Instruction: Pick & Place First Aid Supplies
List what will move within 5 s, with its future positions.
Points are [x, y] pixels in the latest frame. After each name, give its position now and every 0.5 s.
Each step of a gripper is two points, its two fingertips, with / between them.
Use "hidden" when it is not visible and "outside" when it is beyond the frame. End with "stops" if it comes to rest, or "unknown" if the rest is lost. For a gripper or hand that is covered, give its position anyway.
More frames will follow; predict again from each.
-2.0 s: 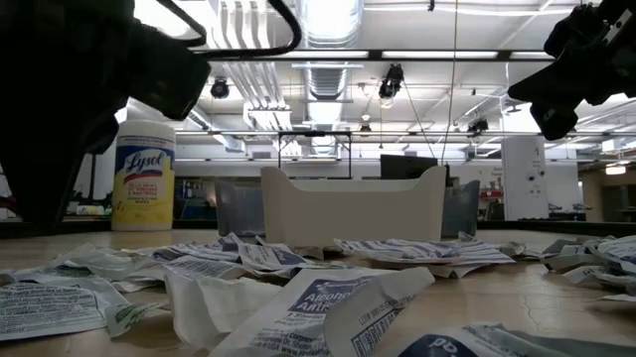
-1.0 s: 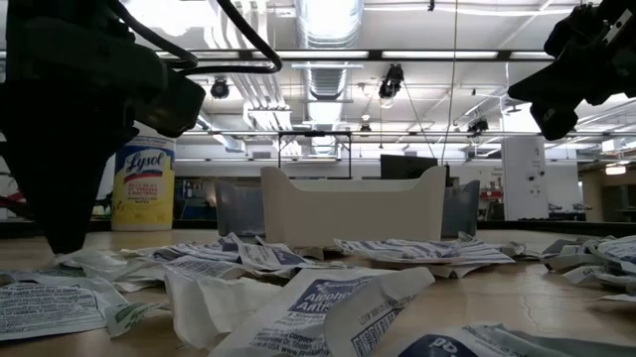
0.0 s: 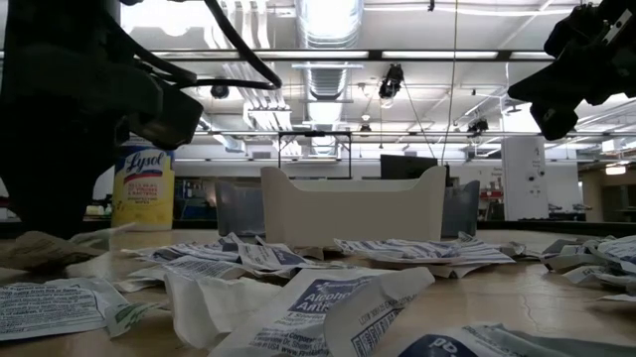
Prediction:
crumpled white-green packet: [66, 250] [35, 239] [75, 159] [156, 126] [228, 98] [259, 90] [265, 130] [281, 165] hidden hidden hidden
robot's left gripper: [48, 279]/[48, 279] [25, 245]/[25, 245] [81, 154]/[81, 154] [191, 136]/[191, 136] [249, 63]/[249, 63] [258, 77]/[258, 77] [258, 123]/[258, 123] [270, 159]/[270, 159] [264, 196]/[264, 196] [261, 205]/[261, 205] [257, 204]/[266, 206]
robot's right gripper: [509, 94]/[509, 94] [509, 94]/[509, 94] [510, 95]/[510, 95] [511, 98]/[511, 98] [510, 100]/[510, 100] [509, 102]/[509, 102] stops

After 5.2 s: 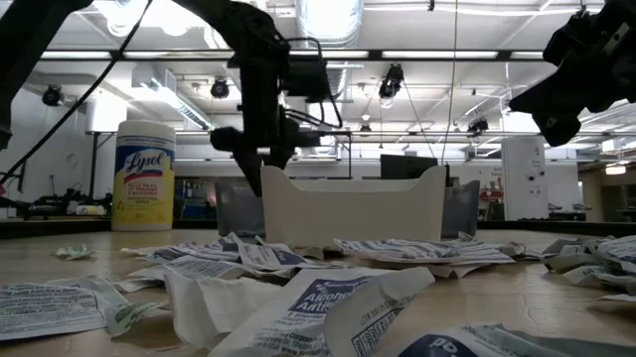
flat white packet with green text: [55, 307] [55, 307] [55, 307] [55, 307] [55, 307] [55, 307] [53, 308] [42, 302] [26, 300] [16, 300] [19, 230]
robot's left gripper: [260, 194]/[273, 194] [281, 149]/[296, 146] [254, 119]/[277, 111] [191, 137]/[221, 130] [137, 177]/[170, 165] [74, 224]/[112, 206] [57, 255]/[99, 237] outside/[31, 335] outside outside outside

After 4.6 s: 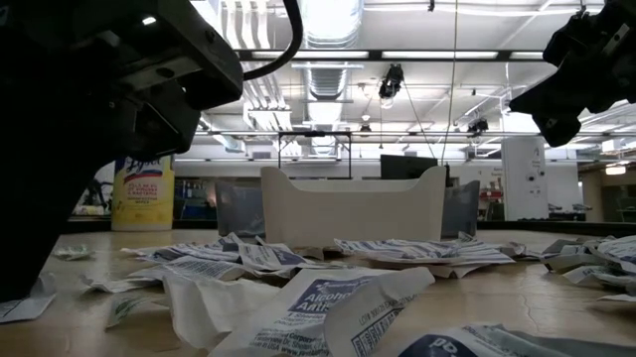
flat white packet with green text: [15, 299] [20, 213] [181, 134] [303, 76] [291, 129] [272, 151] hidden hidden hidden hidden hidden
robot's left gripper: outside [36, 202]/[36, 202] [312, 48]/[312, 48] [305, 68]/[306, 68] [297, 120]/[297, 120] [280, 146]/[280, 146] [269, 183]/[269, 183] [270, 197]/[270, 197] [272, 206]/[272, 206] [269, 204]/[273, 205] [243, 138]/[251, 133]

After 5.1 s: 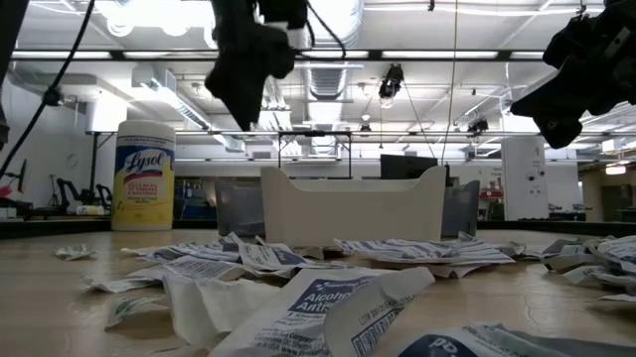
small blue-white wrapper: [241, 244] [241, 244] [241, 244] [241, 244] [241, 244] [241, 244] [241, 244] [241, 244] [240, 244] [222, 244] [178, 244]
robot's left gripper: [246, 128]/[254, 121] [249, 133]/[260, 122] [226, 144]/[250, 124] [240, 162]/[265, 145] [269, 185]/[287, 172] [274, 224]/[294, 215] [259, 241]/[281, 236] [264, 238]/[286, 233] [256, 257]/[278, 253] [210, 253]/[233, 252] [152, 223]/[168, 232]

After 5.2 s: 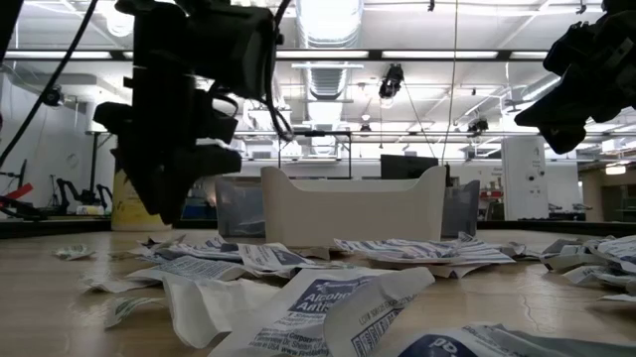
small blue-white wrapper: [161, 244] [161, 244] [161, 244] [161, 244] [161, 244] [161, 244] [161, 244] [155, 227] [169, 190] [223, 161] [277, 131]
robot's left gripper: [152, 213]/[168, 223] [152, 216]/[164, 225] [182, 213]/[184, 219] [176, 197]/[185, 192] [177, 219]/[194, 213] [178, 228]/[198, 223] [166, 255]/[184, 254] [170, 248]/[171, 248] [180, 152]/[180, 152] [258, 47]/[258, 47] [287, 111]/[287, 111]

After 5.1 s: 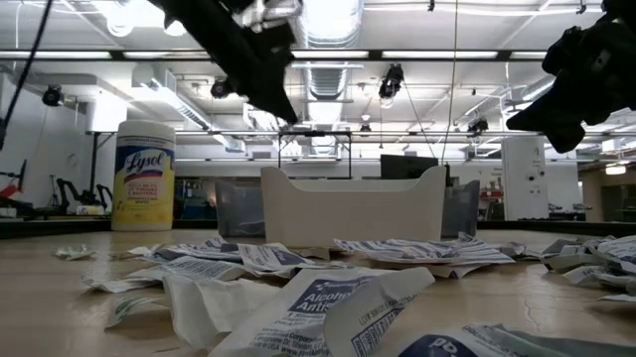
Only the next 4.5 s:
small blue-white wrapper: [287, 125] [291, 168] hidden hidden hidden hidden hidden hidden hidden hidden
robot's left gripper: [296, 123]/[296, 123] [292, 168]/[292, 168] [286, 202]/[286, 202] [285, 205]/[285, 205] [283, 208]/[282, 208] [266, 149]/[271, 144] [257, 95]/[263, 80] [273, 54]/[283, 31] [251, 136]/[279, 107] [215, 224]/[250, 207]

